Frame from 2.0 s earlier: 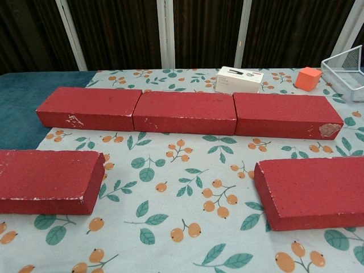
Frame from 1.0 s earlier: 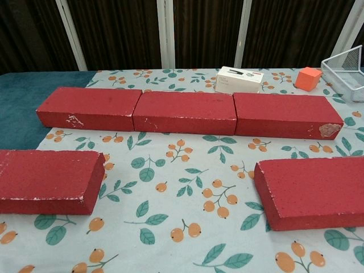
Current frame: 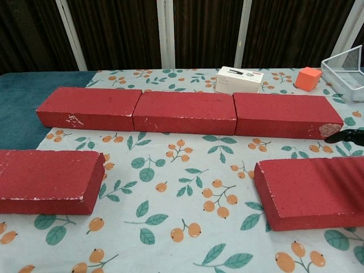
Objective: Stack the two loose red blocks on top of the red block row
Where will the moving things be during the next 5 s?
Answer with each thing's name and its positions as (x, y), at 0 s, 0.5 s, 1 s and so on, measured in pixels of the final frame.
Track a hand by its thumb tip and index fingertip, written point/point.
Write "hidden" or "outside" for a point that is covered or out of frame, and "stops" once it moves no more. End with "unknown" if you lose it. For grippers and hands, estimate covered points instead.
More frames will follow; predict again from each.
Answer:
red foam block: (340, 191) (340, 191) (340, 191) (339, 190) (340, 190) (340, 165) (334, 109) (285, 71) (247, 75) (244, 84) (241, 93)
right robot hand: (363, 212)/(325, 141) (353, 215)/(309, 143) (346, 216)/(302, 147) (339, 219)/(296, 153) (338, 220)/(294, 158) (340, 195)/(299, 134) (335, 135)/(301, 78) (277, 87)/(257, 45) (239, 90)/(225, 52) (236, 99)/(222, 63) (234, 107)/(221, 72)

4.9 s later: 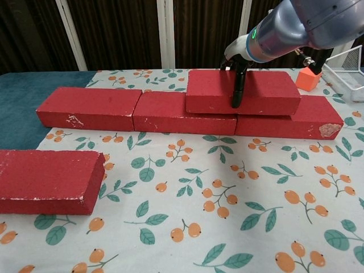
red foam block: (242, 92) (237, 95) stops
right robot hand: (235, 106)/(221, 72) (230, 109)/(218, 75) (228, 111)/(216, 76) (229, 111)/(217, 77) (229, 112)/(217, 78) (229, 112)/(217, 78) (229, 113)/(218, 78) (229, 112)/(218, 78) (228, 111)/(218, 76) (227, 105)/(215, 69) (243, 90)/(224, 42)

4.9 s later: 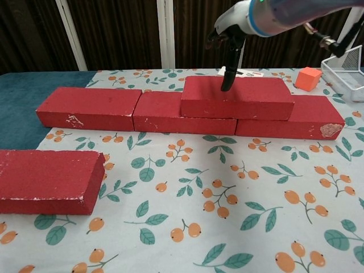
red foam block: (23, 181) (23, 181) (23, 181) (23, 181) (23, 181) (23, 181) (23, 181) (23, 181) (22, 182) (23, 177) (38, 142)
right robot hand: (224, 90)/(207, 48) (320, 93)/(293, 19) outside outside outside outside outside outside outside outside outside
left robot hand: outside outside outside outside (0, 166)/(21, 103) (0, 193)/(48, 134) (0, 202)/(52, 145) (0, 205)/(57, 149) (1, 205)/(58, 152) (4, 200)/(59, 148) (20, 161)/(67, 112)

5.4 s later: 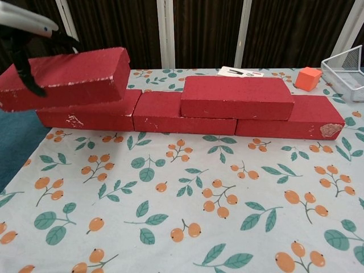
red foam block: (64, 80) (103, 57) (125, 78) (126, 85) (127, 88) (128, 90) (128, 91) (129, 90) (132, 93) stops
left robot hand: (44, 94)/(83, 53) (89, 68)/(119, 36) (111, 85)/(143, 58) (113, 91)/(146, 65) (113, 94)/(147, 69) (114, 96)/(147, 71) (115, 97)/(148, 72) (117, 97)/(148, 71) (120, 99)/(151, 74) stops

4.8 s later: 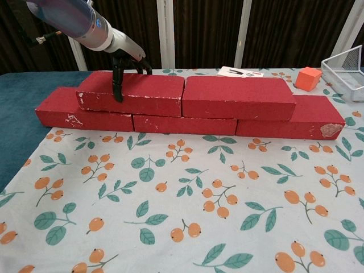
left robot hand: (119, 101)/(150, 75) (120, 102)/(150, 75) (120, 102)/(150, 75) (119, 102)/(149, 75) (119, 102)/(149, 75) (118, 102)/(148, 75) (118, 101)/(148, 74) (120, 100)/(148, 74) (120, 94)/(149, 69) (101, 82)/(130, 55) (57, 83)/(86, 60)

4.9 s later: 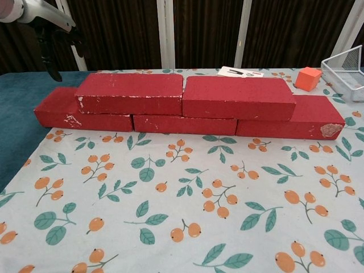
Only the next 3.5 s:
left robot hand: (59, 80)/(88, 57) (51, 94)/(79, 70) (50, 105)/(77, 80) (60, 109)/(86, 83) (64, 109)/(90, 83) (59, 106)/(84, 82) (21, 95)/(45, 60) outside

